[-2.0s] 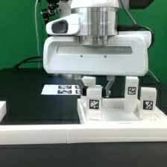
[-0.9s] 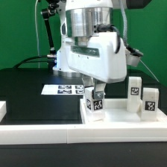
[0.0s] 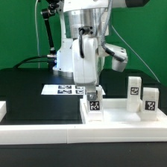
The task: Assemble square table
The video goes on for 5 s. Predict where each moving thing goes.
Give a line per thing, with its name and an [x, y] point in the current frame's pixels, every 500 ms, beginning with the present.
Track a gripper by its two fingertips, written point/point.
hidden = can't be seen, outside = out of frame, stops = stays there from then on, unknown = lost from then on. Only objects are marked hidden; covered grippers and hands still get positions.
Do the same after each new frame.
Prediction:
gripper: [94, 95]/[93, 99] [91, 93]/[97, 101] [88, 93]/[107, 99] [84, 95]/[112, 98] [82, 96]/[114, 97] [90, 97]/[104, 97] [90, 96]/[104, 97] [92, 96]/[102, 99] [94, 96]/[99, 99] [99, 96]/[98, 99] [100, 95]/[96, 101]

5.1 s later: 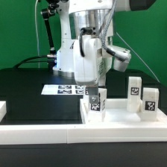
gripper: [100, 95]/[96, 101] [93, 94]/[99, 102] [88, 94]/[107, 100] [84, 95]/[111, 99] [81, 96]/[112, 98] [89, 97]/[103, 97] [90, 96]/[103, 98] [90, 96]/[99, 98] [95, 96]/[99, 99] [98, 96]/[98, 100] [99, 96]/[94, 99]

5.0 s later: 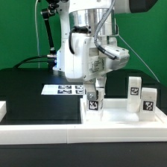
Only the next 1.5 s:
gripper: [99, 96]/[94, 99] [99, 96]/[92, 99] [109, 92]/[97, 99] [115, 92]/[105, 98]

